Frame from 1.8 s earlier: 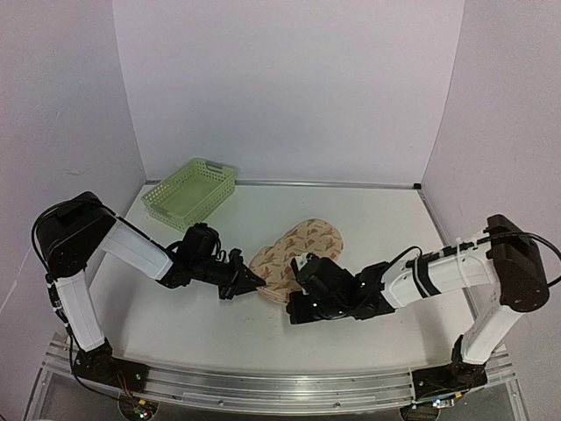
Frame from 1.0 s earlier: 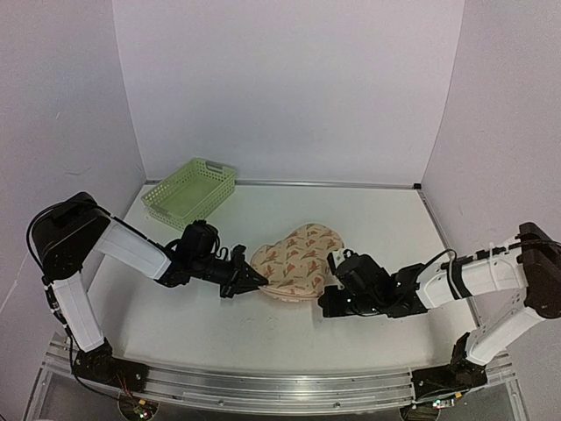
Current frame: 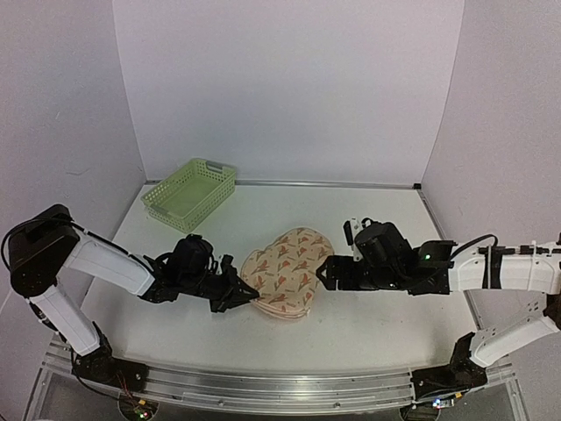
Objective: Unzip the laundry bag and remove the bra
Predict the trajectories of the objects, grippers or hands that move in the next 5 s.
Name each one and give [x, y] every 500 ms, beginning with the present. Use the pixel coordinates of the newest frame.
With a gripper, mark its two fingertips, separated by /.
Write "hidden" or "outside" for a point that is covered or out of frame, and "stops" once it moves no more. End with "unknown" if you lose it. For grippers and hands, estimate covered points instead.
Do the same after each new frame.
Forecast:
beige floral laundry bag: [287, 273] [287, 276] [288, 279] [288, 282] [288, 282] [288, 282] [286, 282] [280, 283] [264, 284] [250, 283] [253, 285]
robot's left gripper: [257, 296]/[258, 295] [260, 314]/[270, 303] [261, 321]/[277, 306] [242, 298]/[265, 284] [236, 259]/[259, 253] [254, 270]/[273, 268] [263, 269]/[269, 267] [260, 262]/[260, 262] [239, 255]/[239, 255] [245, 239]/[245, 239] [286, 236]/[290, 234]
robot's right gripper: [318, 272]/[345, 274] [312, 267]/[343, 273] [309, 271]/[341, 277] [307, 265]/[338, 272] [309, 264]/[340, 271] [313, 270]/[344, 276] [313, 272]/[343, 279] [310, 276]/[339, 283] [289, 279]/[314, 286] [298, 253]/[324, 261] [332, 244]/[360, 252]

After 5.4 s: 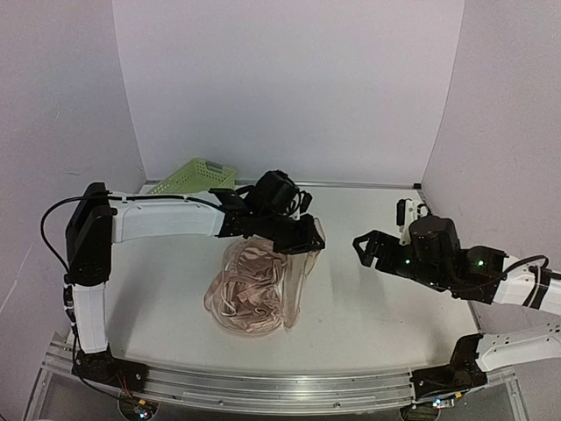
beige floral laundry bag: [262, 282] [271, 285] [280, 288] [283, 289] [283, 289] [283, 289] [285, 290] [311, 298] [344, 307] [349, 308] [351, 309]
pink satin bra: [251, 287] [251, 287] [251, 287] [251, 287] [251, 287] [251, 287] [253, 287] [280, 291] [316, 296] [321, 298] [323, 298]
white bra: [250, 289] [250, 289] [250, 289] [250, 289] [250, 289] [250, 289] [252, 289] [279, 293] [314, 297] [319, 299] [321, 299]
robot's left gripper: [319, 248]/[323, 247] [330, 257]/[342, 253] [326, 235]/[346, 231] [240, 227]/[262, 221] [199, 257]/[210, 253] [212, 278]/[212, 278] [224, 283]/[224, 283] [252, 284]/[252, 284] [294, 286]/[294, 286] [296, 287]/[299, 287] [259, 238]/[272, 233]
robot's right gripper: [355, 242]/[383, 251] [371, 240]/[398, 250] [369, 243]/[397, 253] [335, 262]/[366, 266] [316, 265]/[346, 268] [314, 273]/[344, 276] [315, 273]/[345, 276] [331, 277]/[361, 281] [348, 275]/[377, 283] [341, 286]/[367, 296] [341, 270]/[368, 282]

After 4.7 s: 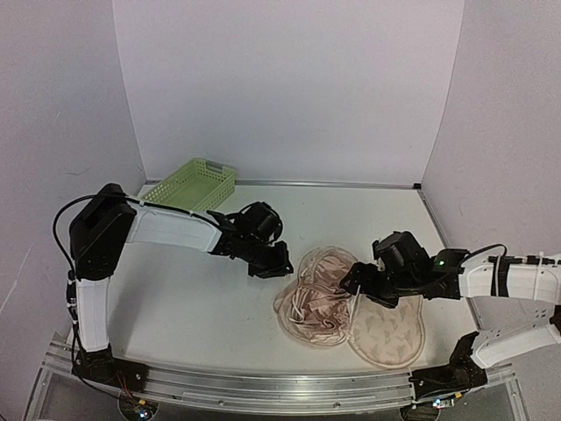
green plastic basket: [189, 195] [189, 195] [189, 195] [189, 195] [189, 195] [189, 195] [192, 195] [196, 193] [196, 192] [198, 196] [210, 213]
robot's left gripper: [284, 273]/[291, 271] [227, 218]/[245, 211] [174, 185]/[195, 178] [154, 176]/[179, 175] [146, 181]/[169, 182] [144, 186]/[165, 188] [151, 190]/[162, 190] [158, 190]/[162, 190] [160, 193]/[163, 193] [164, 202]/[165, 202] [176, 219]/[177, 219]
robot's right gripper: [341, 283]/[367, 294] [342, 266]/[370, 277] [343, 264]/[372, 274] [343, 265]/[373, 273] [343, 265]/[372, 273] [339, 266]/[369, 273] [337, 265]/[368, 273] [337, 263]/[367, 271] [340, 258]/[369, 267] [343, 262]/[373, 270] [345, 266]/[374, 274]

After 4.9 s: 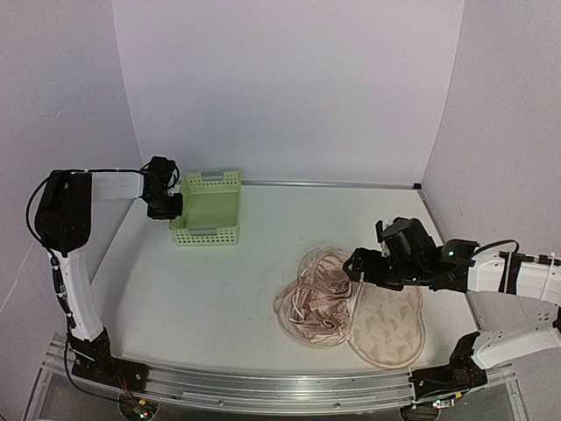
beige floral laundry bag: [351, 309] [351, 309] [351, 309] [351, 309] [351, 309] [347, 307] [346, 307] [344, 305] [342, 302] stops
green plastic basket: [208, 209] [229, 238] [236, 252] stops
pink satin bra: [323, 298] [323, 298] [323, 298] [323, 298] [323, 298] [318, 296] [316, 295] [314, 292] [312, 290] stops
white bra: [321, 299] [321, 299] [321, 299] [321, 299] [321, 299] [317, 296] [316, 296] [313, 293] stops
robot's left gripper: [175, 217]/[176, 216] [189, 240]/[190, 240] [196, 252]/[197, 252] [197, 256]/[201, 257] [189, 252]/[203, 254] [188, 241]/[202, 242] [187, 240]/[202, 241] [186, 242]/[201, 243] [186, 242]/[201, 243] stops
robot's right gripper: [345, 266]/[374, 274] [342, 274]/[372, 282] [334, 285]/[358, 295] [331, 290]/[353, 302] [329, 290]/[349, 303] [328, 288]/[341, 297] [329, 287]/[337, 293] [328, 284]/[334, 289] [327, 283]/[330, 286] [328, 278]/[328, 278] [330, 267]/[330, 267]

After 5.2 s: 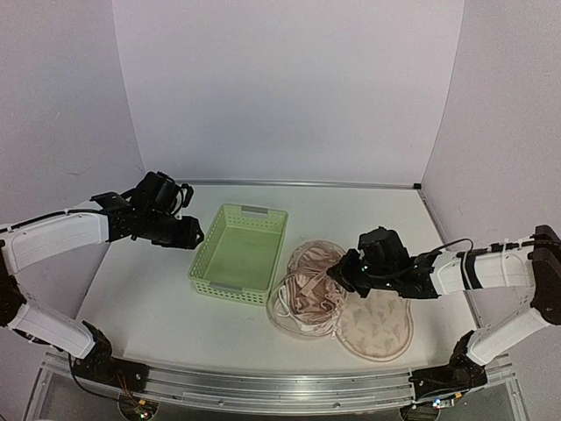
pink satin bra: [314, 286] [315, 287] [314, 288] [313, 287] [315, 281] [321, 269] [324, 255] [294, 229] [249, 222] [230, 254] [238, 263]
robot's left gripper: [187, 237]/[202, 238] [188, 237]/[202, 238] [188, 237]/[203, 238] [188, 237]/[203, 238] [187, 237]/[202, 238] [186, 235]/[201, 236] [179, 226]/[194, 226] [164, 213]/[181, 212] [143, 206]/[162, 204] [131, 203]/[150, 201] [132, 203]/[150, 201]
robot's right gripper: [328, 270]/[331, 273] [322, 273]/[335, 286] [316, 277]/[331, 292] [315, 278]/[324, 288] [318, 279]/[318, 279] [325, 253]/[325, 253] [329, 234]/[329, 235] [304, 192]/[305, 193] [245, 192]/[246, 193] [227, 232]/[227, 233] [237, 247]/[239, 250]

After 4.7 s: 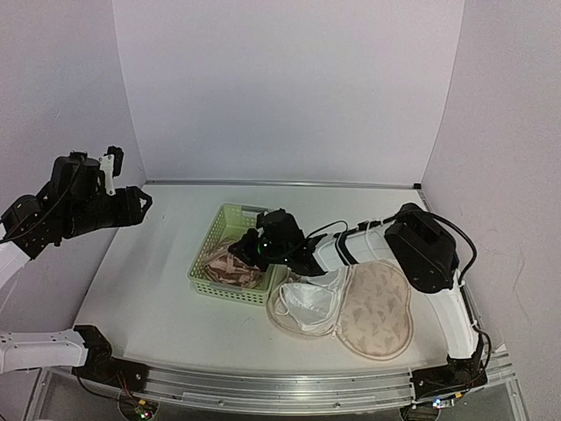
green plastic basket: [239, 253] [246, 252] stops
pink satin bra: [233, 265] [242, 261] [248, 258] stops
robot's left gripper: [131, 203]/[150, 201] [134, 205]/[153, 203] [140, 208]/[159, 206] [146, 211]/[165, 210] [154, 212]/[173, 211] [168, 215]/[186, 214] [171, 210]/[189, 208] stops
robot's right gripper: [231, 249]/[232, 249] [239, 245]/[247, 252] [242, 238]/[256, 248] [254, 235]/[273, 244] [293, 235]/[315, 243] [334, 266]/[357, 274] [326, 279]/[346, 289] [323, 282]/[342, 293] [321, 286]/[333, 294] [325, 291]/[326, 291] [329, 265]/[329, 266]

